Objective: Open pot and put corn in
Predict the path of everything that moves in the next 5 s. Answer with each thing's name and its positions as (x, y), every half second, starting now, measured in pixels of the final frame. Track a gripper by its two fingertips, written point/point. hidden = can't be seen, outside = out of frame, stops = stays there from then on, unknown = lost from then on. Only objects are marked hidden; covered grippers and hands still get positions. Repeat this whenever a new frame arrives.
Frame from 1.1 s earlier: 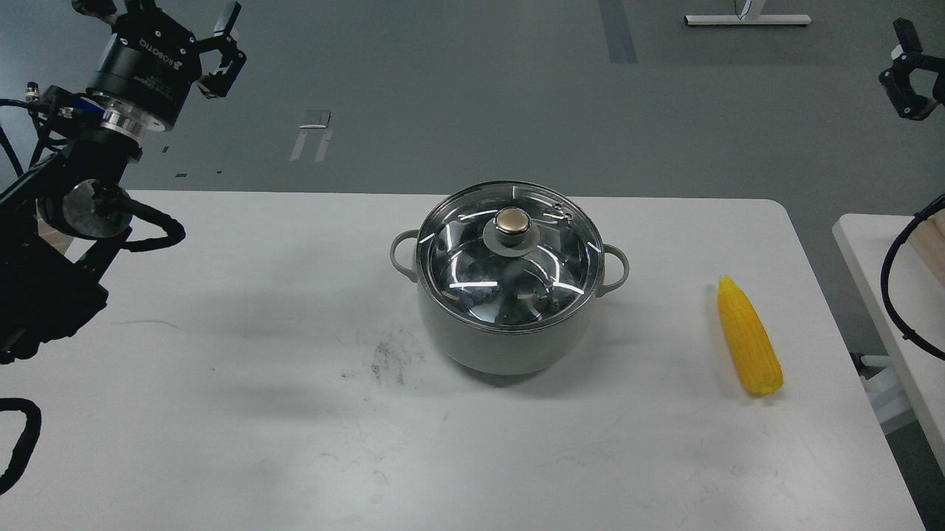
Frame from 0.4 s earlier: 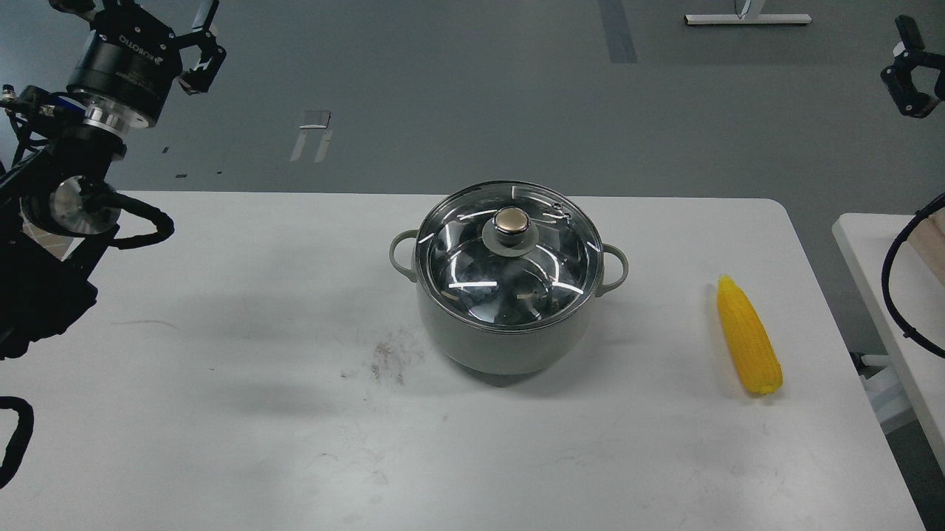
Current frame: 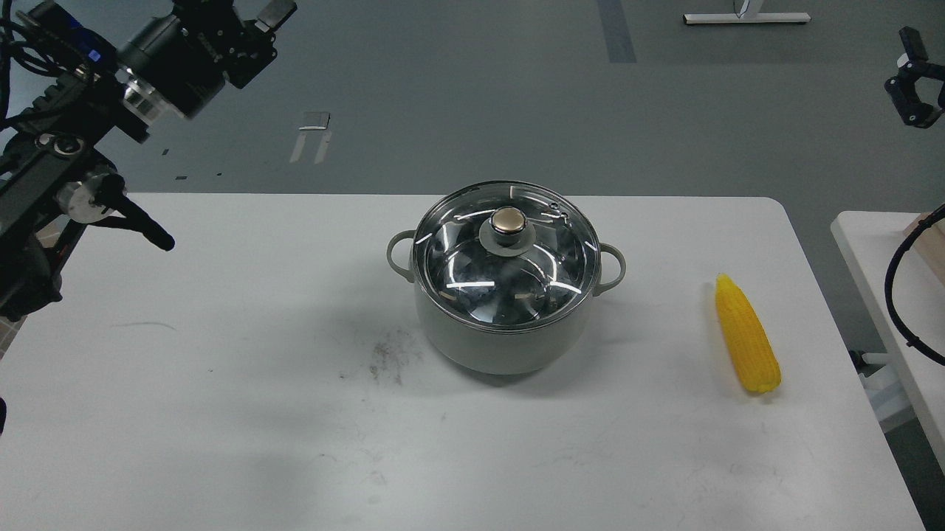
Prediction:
glass pot lid with gold knob: (508, 254) (508, 254) (508, 254) (507, 253) (506, 251) (470, 226) (376, 160) (211, 256) (183, 308) (189, 324) (189, 324)
robot's left gripper: outside (489, 140)/(451, 110) (524, 242)/(494, 196) (523, 231)/(500, 202) (522, 232)/(501, 206) (526, 219)/(514, 204) (410, 123)/(398, 109) (198, 228)/(184, 221) (186, 277)/(170, 273) (198, 295)/(159, 285) (176, 83)/(144, 103)
robot's right gripper: outside/(906, 27) outside/(901, 44) outside/(902, 51) outside/(900, 51) outside/(897, 53) outside/(897, 54) outside/(900, 54) outside/(894, 59) outside/(887, 66) outside/(888, 68) outside/(922, 61)

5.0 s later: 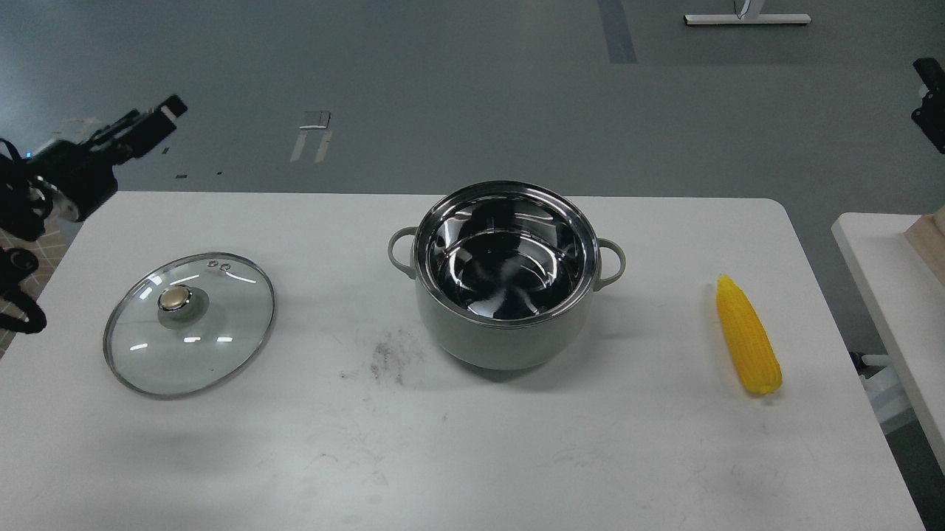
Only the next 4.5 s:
yellow corn cob: (749, 336) (749, 336) (749, 336) (752, 339) (728, 264) (600, 205) (503, 229) (503, 247) (503, 262) (502, 277)
robot's left gripper: (176, 96)/(143, 114) outside outside outside outside outside outside outside outside outside
robot's right gripper: outside/(920, 60) (845, 97)/(859, 143) (716, 270)/(767, 275) (735, 315)/(759, 315) (734, 288)/(734, 288) (583, 127)/(583, 127) (483, 215)/(490, 213) (474, 232)/(511, 217) (468, 178)/(520, 164) outside

